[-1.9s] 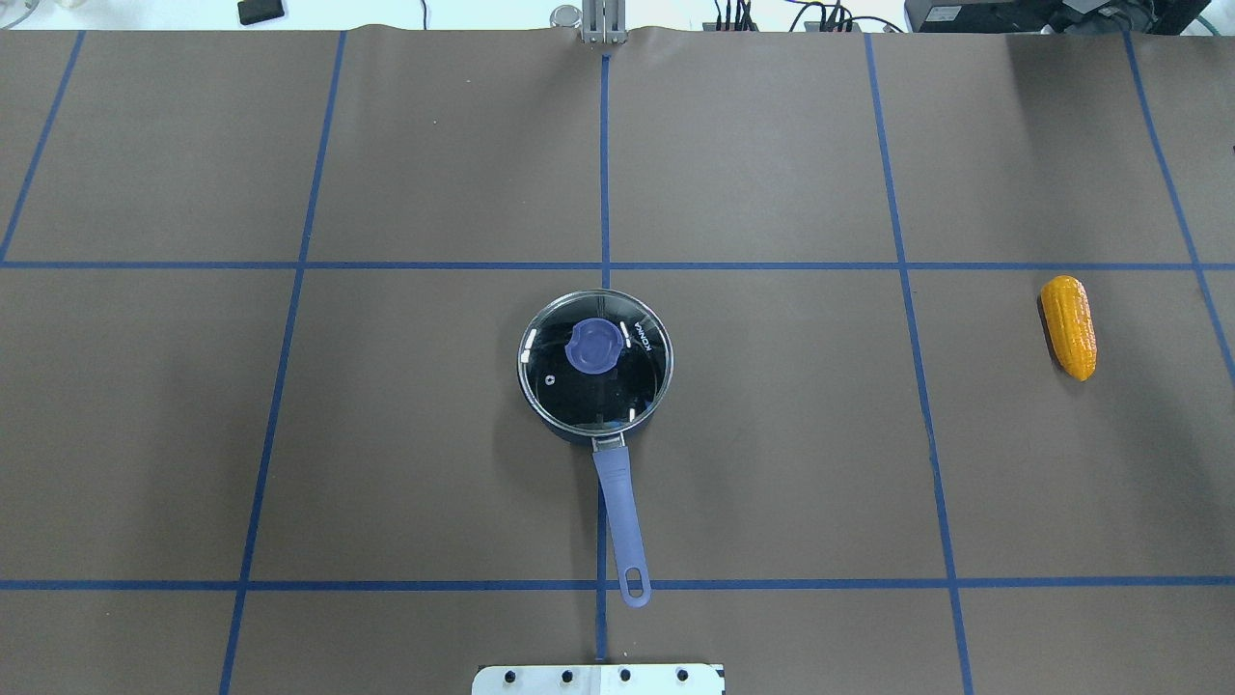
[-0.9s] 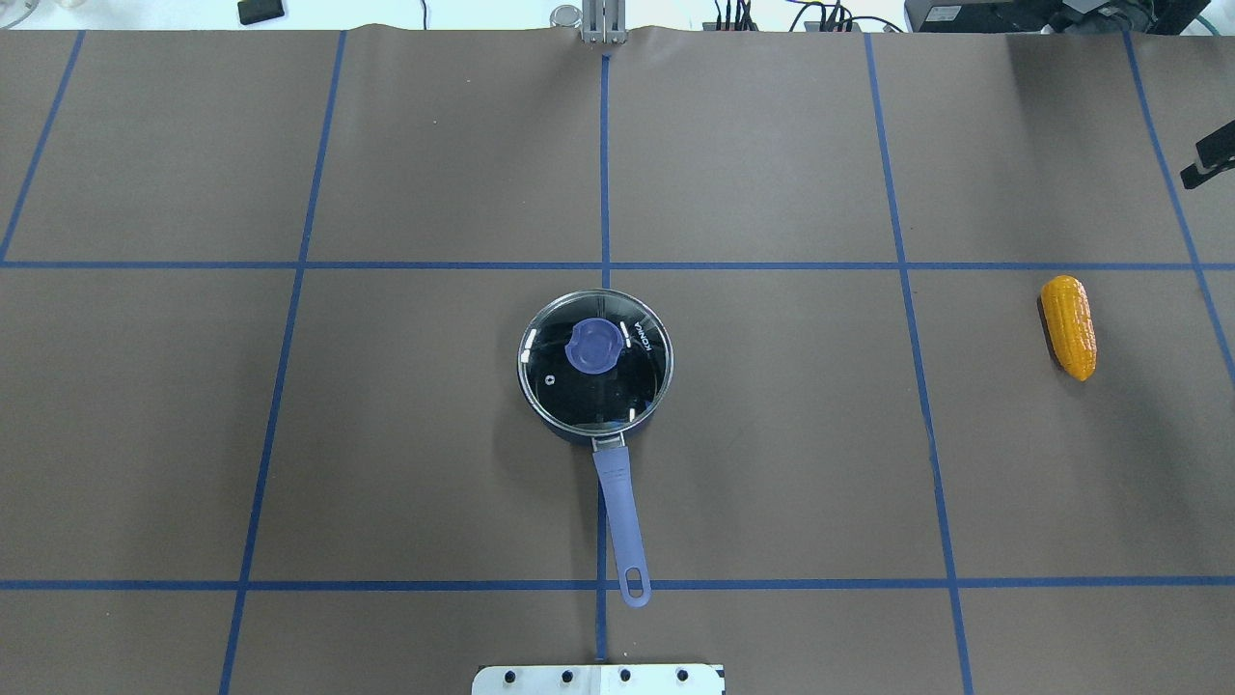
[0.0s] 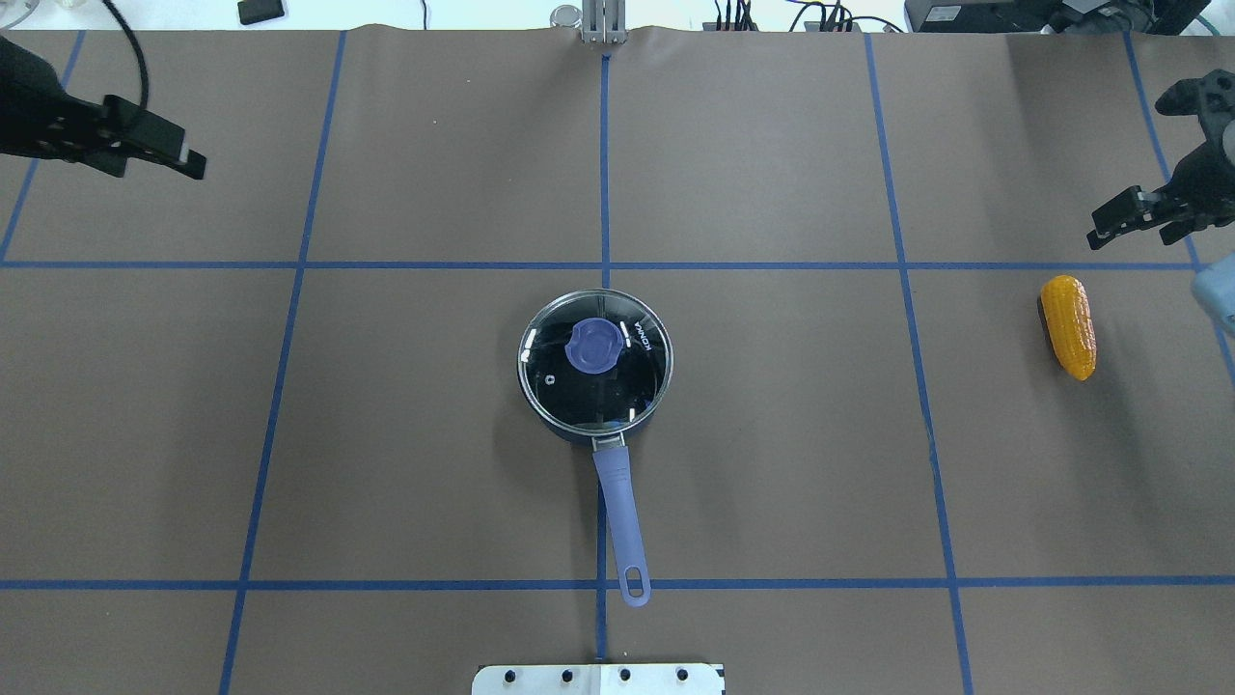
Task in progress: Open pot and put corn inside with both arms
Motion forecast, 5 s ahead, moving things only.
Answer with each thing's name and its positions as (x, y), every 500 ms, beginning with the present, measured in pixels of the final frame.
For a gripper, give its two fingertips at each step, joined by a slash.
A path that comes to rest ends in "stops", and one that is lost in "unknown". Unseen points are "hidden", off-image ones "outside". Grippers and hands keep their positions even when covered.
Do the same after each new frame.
robot's left gripper: (176, 189)/(256, 190) (314, 256)/(403, 254) (384, 273)/(475, 267) (424, 276)/(514, 269) (482, 282)/(570, 273) (517, 288)/(602, 280) (534, 289)/(617, 281) (538, 286)/(619, 279) (544, 293)/(625, 287) (554, 320)/(633, 316) (560, 336)/(635, 334)
robot's right gripper: (1087, 250)/(1154, 245) (1060, 258)/(1127, 256) (1038, 283)/(1104, 283) (1034, 305)/(1099, 304) (1036, 312)/(1101, 310) (1036, 312)/(1100, 310) (1039, 315)/(1097, 313) (1044, 317)/(1092, 315) (1045, 314)/(1075, 313) (1036, 304)/(1066, 303) (1036, 292)/(1066, 291)

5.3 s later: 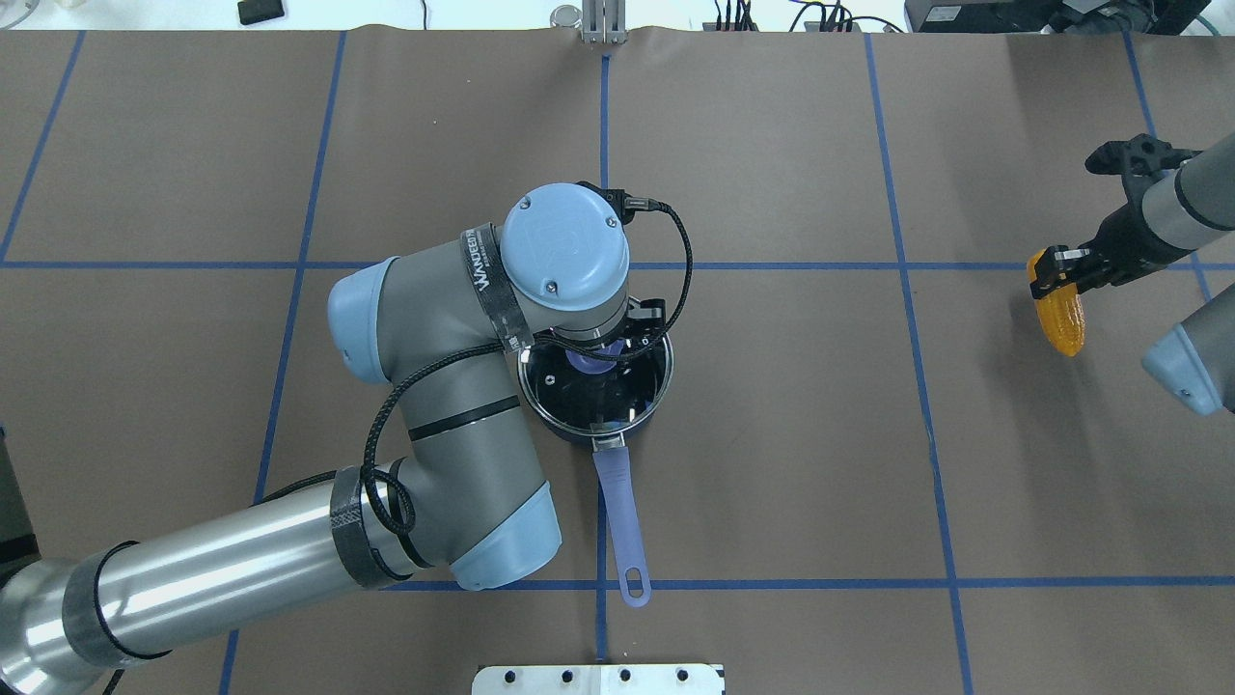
glass lid with blue knob: (594, 361) (593, 359) (576, 345) (477, 328) (362, 321) (273, 323) (183, 325) (133, 330) (121, 336) stops
yellow corn cob: (1057, 301) (1050, 290) (1028, 272) (973, 250) (862, 285) (766, 327) (686, 372) (638, 399) (621, 406) (617, 396) (616, 384)
robot's left gripper: (564, 337)/(631, 336) (574, 337)/(624, 338) (560, 318)/(611, 323) (456, 298)/(507, 309) (336, 291)/(384, 307) (245, 298)/(285, 317) (159, 294)/(194, 315) (111, 303)/(145, 326) (104, 308)/(137, 331) stops
robot's right gripper: (1038, 288)/(1067, 288) (1033, 282)/(1063, 282) (1010, 259)/(1041, 260) (949, 236)/(982, 241) (832, 271)/(866, 280) (731, 307)/(764, 318) (661, 345)/(697, 357) (623, 376)/(659, 387) (610, 379)/(645, 389) (607, 370)/(642, 380) (604, 355)/(638, 364)

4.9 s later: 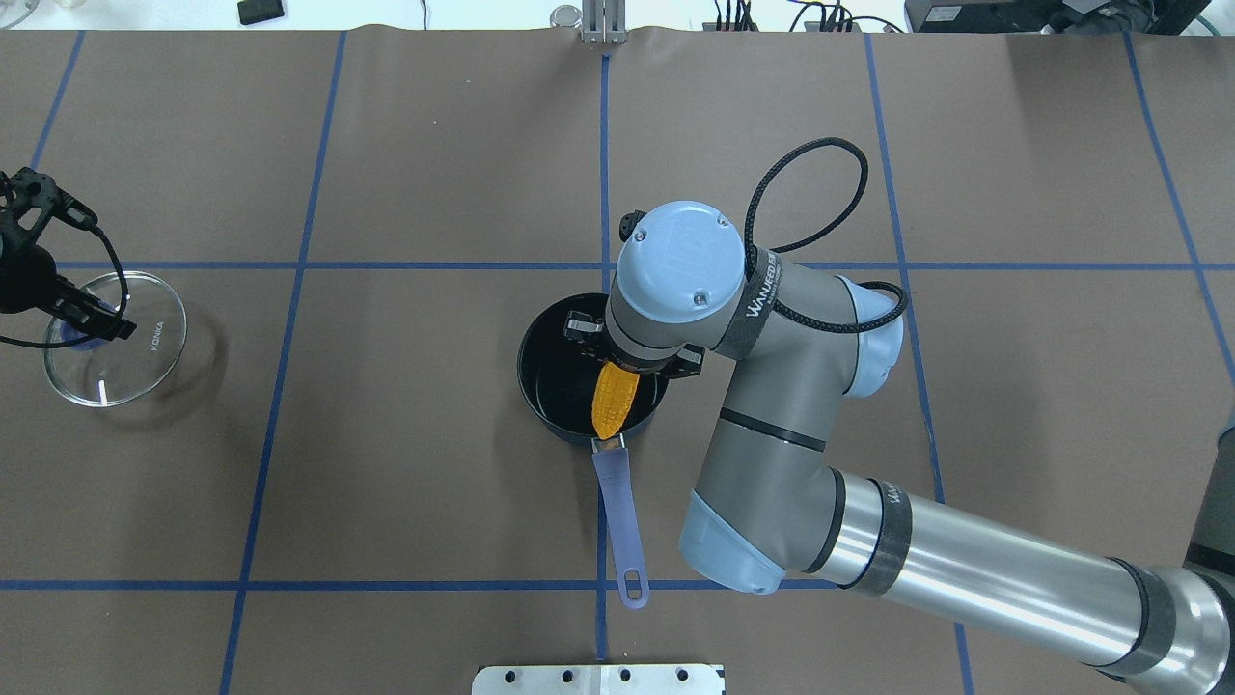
robot's left gripper: (97, 311)/(129, 334) (92, 316)/(124, 339) (91, 319)/(124, 342) (94, 321)/(127, 343) (96, 319)/(131, 342) (96, 304)/(139, 334) (14, 252)/(64, 283) outside outside outside outside
robot's right gripper: (606, 360)/(641, 369) (592, 340)/(645, 354) (584, 316)/(659, 337) (584, 313)/(660, 334) (585, 310)/(661, 332) (601, 274)/(678, 296) (751, 158)/(830, 171) (969, 98)/(1046, 101) (1157, 114)/(1233, 112) outside outside

